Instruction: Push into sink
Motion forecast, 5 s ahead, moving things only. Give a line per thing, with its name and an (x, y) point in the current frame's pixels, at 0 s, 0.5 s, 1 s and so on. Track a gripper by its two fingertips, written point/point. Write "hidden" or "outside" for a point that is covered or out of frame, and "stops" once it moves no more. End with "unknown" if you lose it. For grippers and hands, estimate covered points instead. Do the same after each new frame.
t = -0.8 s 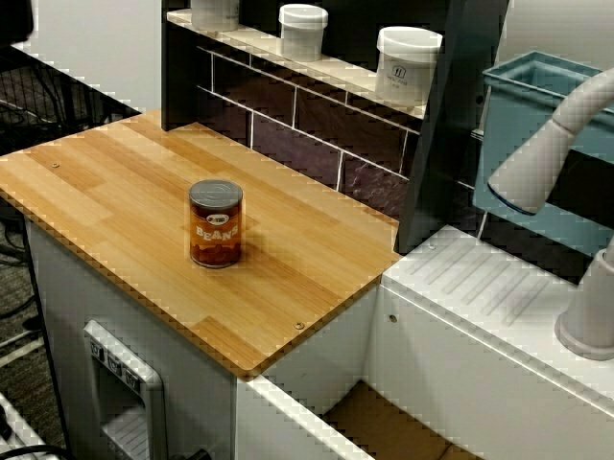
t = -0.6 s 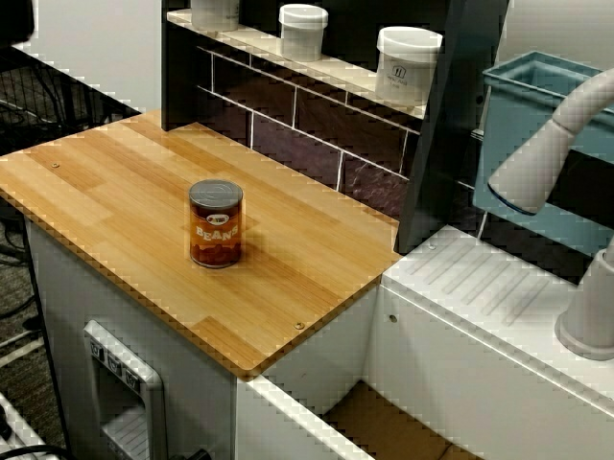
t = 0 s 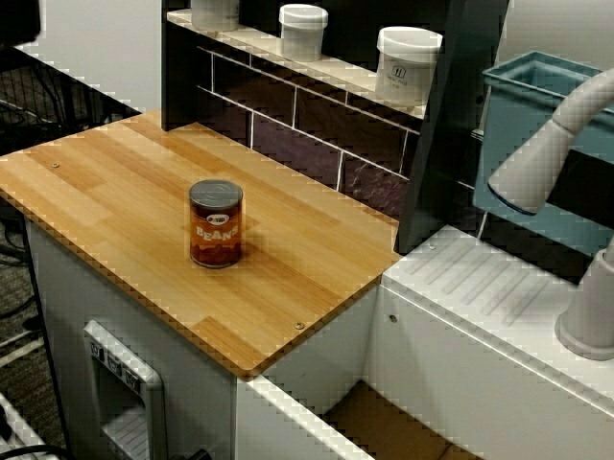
orange can of beans: (216, 223) (216, 223) (216, 223) (216, 223) (216, 223) (216, 223) (225, 229) (265, 247) (289, 256) (296, 258) (296, 258)
black robot gripper: outside (48, 54)/(92, 77) (62, 73)/(102, 100) (74, 101)/(111, 128) (87, 123)/(124, 151) (103, 144)/(139, 174) (133, 168)/(169, 198) (175, 189)/(212, 221) (190, 193)/(228, 226) (175, 166)/(215, 196) (166, 153)/(208, 182)

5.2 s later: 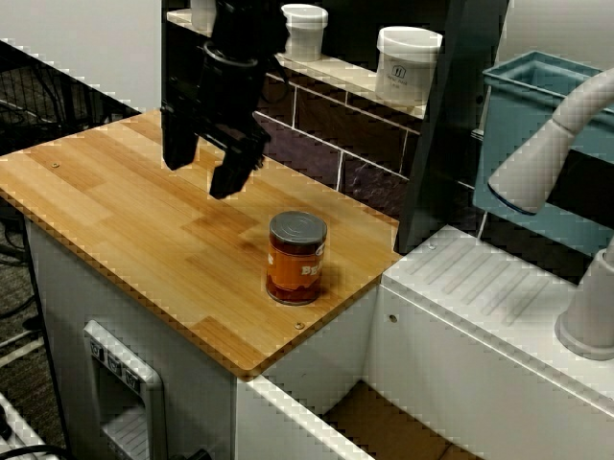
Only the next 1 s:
orange can of beans: (296, 258) (319, 272) (372, 362)
black robot gripper: (178, 168)/(218, 197) (224, 199)/(264, 231) (269, 219)/(310, 253)

